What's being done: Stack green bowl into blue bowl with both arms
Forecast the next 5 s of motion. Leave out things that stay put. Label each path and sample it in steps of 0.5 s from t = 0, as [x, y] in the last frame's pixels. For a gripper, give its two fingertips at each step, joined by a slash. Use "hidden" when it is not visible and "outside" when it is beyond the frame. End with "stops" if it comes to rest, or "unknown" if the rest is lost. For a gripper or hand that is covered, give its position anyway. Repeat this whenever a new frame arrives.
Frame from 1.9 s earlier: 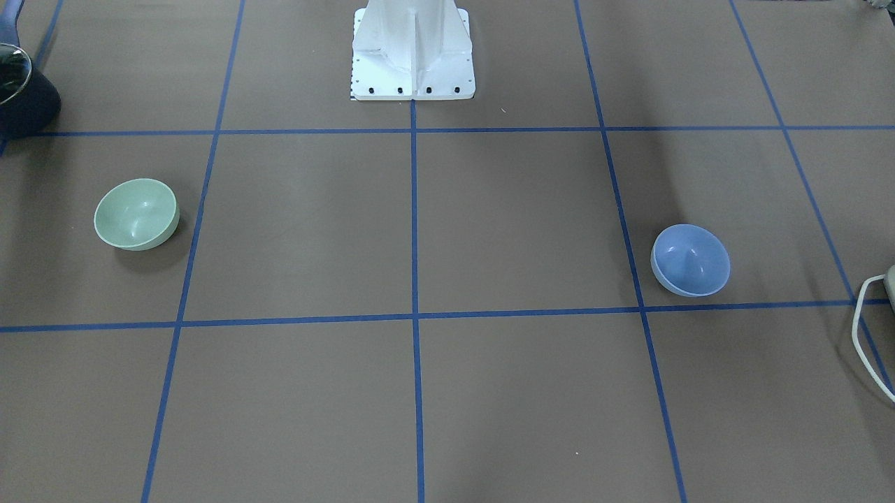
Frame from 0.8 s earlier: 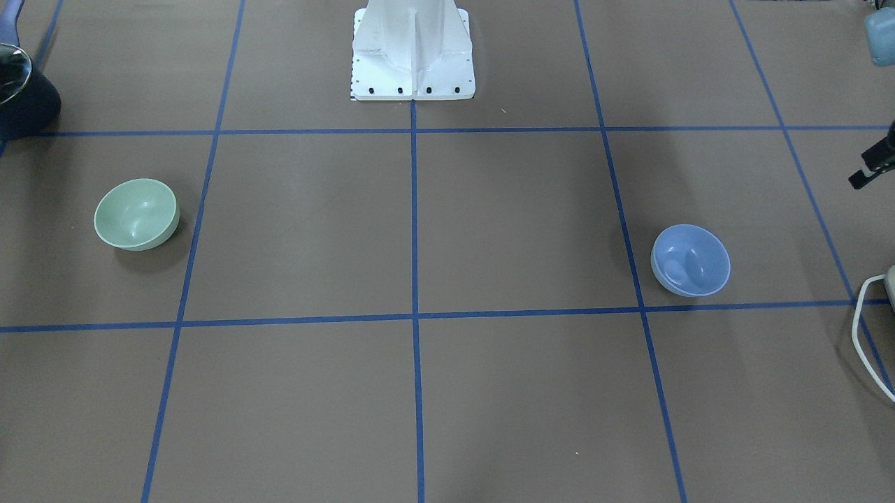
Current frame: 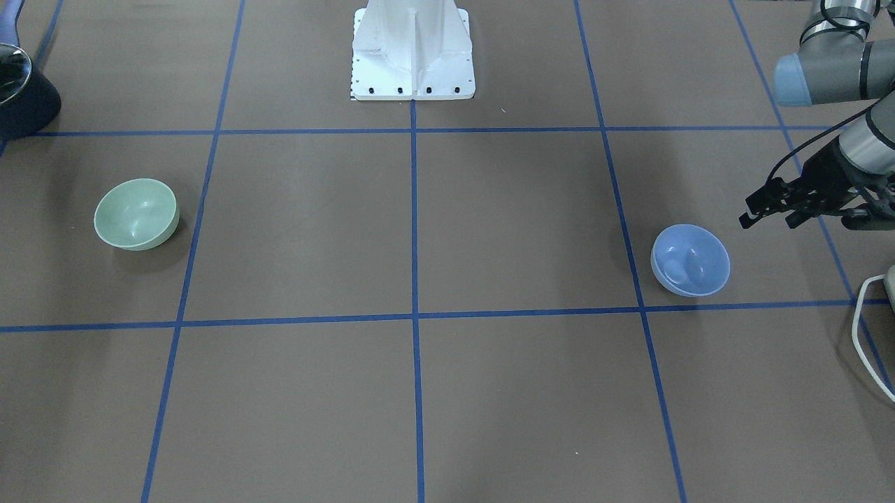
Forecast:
blue bowl: [691, 261] [691, 261] [691, 261] [691, 261] [691, 261] [690, 260] [686, 254] [681, 254] [676, 256] [654, 255] [631, 255]
robot's left gripper: [788, 222]/[744, 222] [783, 247]/[740, 246] [765, 249]/[723, 248] [746, 249]/[708, 247] [737, 252]/[705, 250] [727, 252]/[705, 251] [717, 252]/[710, 251] [710, 253]/[708, 252] [704, 255]/[702, 255] [700, 255]/[698, 255] [689, 255]/[687, 255]
robot's right gripper: outside [52, 220]/outside [80, 219]/[28, 238] [110, 215]/[62, 233] [127, 213]/[83, 232] [132, 215]/[93, 233] [128, 222]/[104, 232] [121, 226]/[111, 230] [115, 230]/[111, 232] stops

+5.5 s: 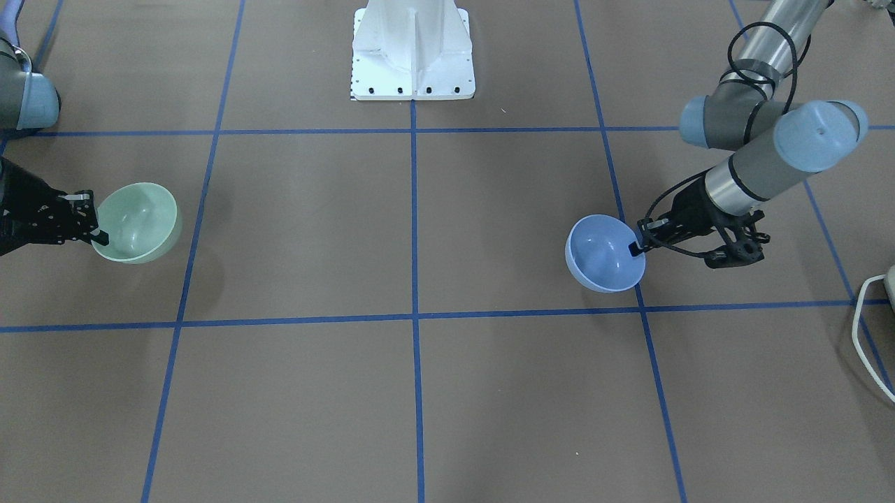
green bowl: [137, 224] [171, 230] [204, 236] [268, 226] [327, 213] [349, 204] [372, 194] [392, 189] [404, 197] [409, 203] [410, 207]
blue bowl: [606, 254] [532, 236] [458, 218] [431, 217] [416, 220] [413, 221] stops
robot's left gripper: [632, 251]/[631, 251] [557, 226]/[555, 227] [494, 213]/[491, 213] [464, 214]/[462, 214] [452, 216]/[449, 216] [446, 216]/[443, 217] [480, 215]/[444, 214] [532, 222]/[486, 218] [556, 229]/[510, 226] [565, 231]/[520, 229] [567, 232]/[522, 230]
robot's right gripper: [104, 243]/[102, 244] [117, 259]/[114, 261] [157, 258]/[154, 259] [239, 244]/[236, 245] [296, 229]/[293, 229] [310, 222]/[307, 223] [327, 213]/[324, 213] [354, 207]/[351, 207] [366, 213]/[363, 214] [375, 221]/[373, 222] [378, 227]/[375, 228]

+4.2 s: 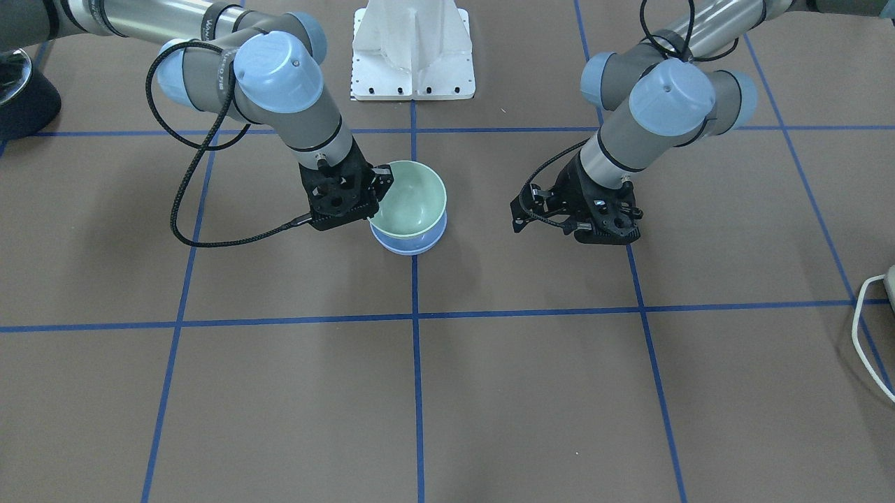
green bowl: [408, 200] [409, 204] [411, 209] [411, 212] stops
robot's left gripper: [561, 230]/[515, 227] [565, 232]/[520, 229] [567, 232]/[523, 230] [568, 232]/[523, 230] [568, 232]/[523, 230] [568, 232]/[523, 230] [582, 236]/[536, 233] [698, 246]/[650, 237] [833, 232]/[783, 218] outside outside
robot's right gripper: [370, 217]/[367, 218] [378, 223]/[375, 223] [378, 228]/[375, 229] [377, 229]/[374, 230] [377, 229]/[373, 230] [389, 225]/[361, 234] [381, 232]/[326, 248] [271, 267]/[203, 281] [81, 278]/[1, 282] outside outside

